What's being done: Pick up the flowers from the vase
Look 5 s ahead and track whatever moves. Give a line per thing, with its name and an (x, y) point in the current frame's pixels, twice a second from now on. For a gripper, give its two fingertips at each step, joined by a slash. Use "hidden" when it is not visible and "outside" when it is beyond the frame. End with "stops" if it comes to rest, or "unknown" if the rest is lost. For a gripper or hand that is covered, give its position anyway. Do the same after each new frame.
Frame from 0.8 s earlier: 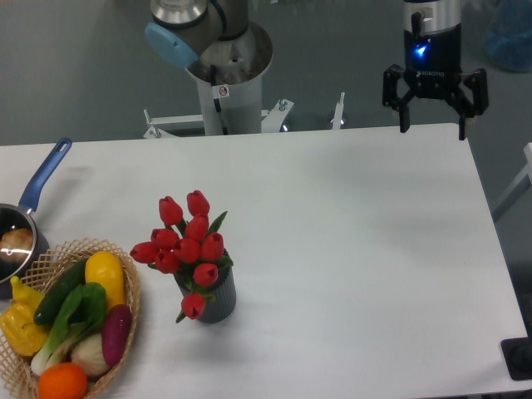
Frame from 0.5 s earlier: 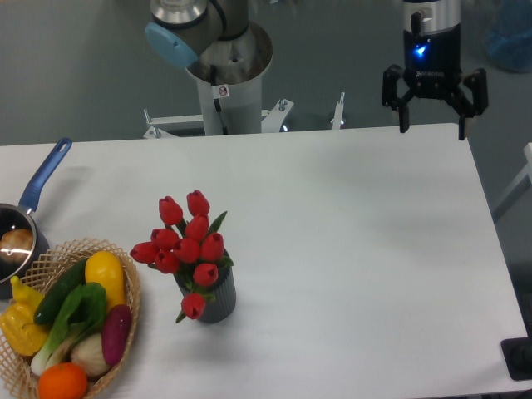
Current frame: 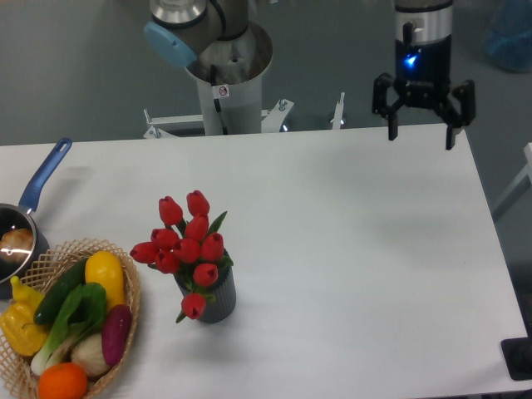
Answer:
gripper: (448, 146)/(395, 138) (421, 161)/(373, 149) (358, 199)/(318, 177) (303, 220)/(266, 191) (264, 229)/(228, 196) (241, 233)/(208, 198) (236, 246)/(204, 209) (233, 253)/(200, 216) (228, 263)/(197, 225) (220, 268)/(190, 229) (212, 272)/(184, 231)

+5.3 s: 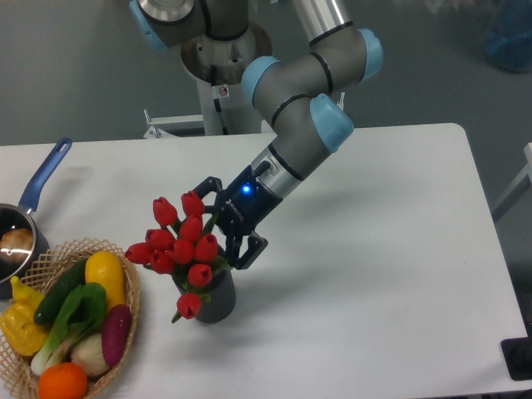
red tulip bouquet: (184, 253) (188, 253) (185, 252) (182, 253) (180, 254) (180, 253) (185, 239) (197, 213) (204, 195) (211, 177) (230, 157)
gripper: (212, 272)/(183, 231) (209, 281)/(181, 239) (205, 279)/(179, 241) (200, 276)/(179, 246) (195, 273)/(179, 250) (195, 270)/(181, 249) (196, 259)/(180, 238) (207, 235)/(189, 213) (203, 223)/(184, 201) (215, 205)/(195, 182) (233, 186)/(211, 163)

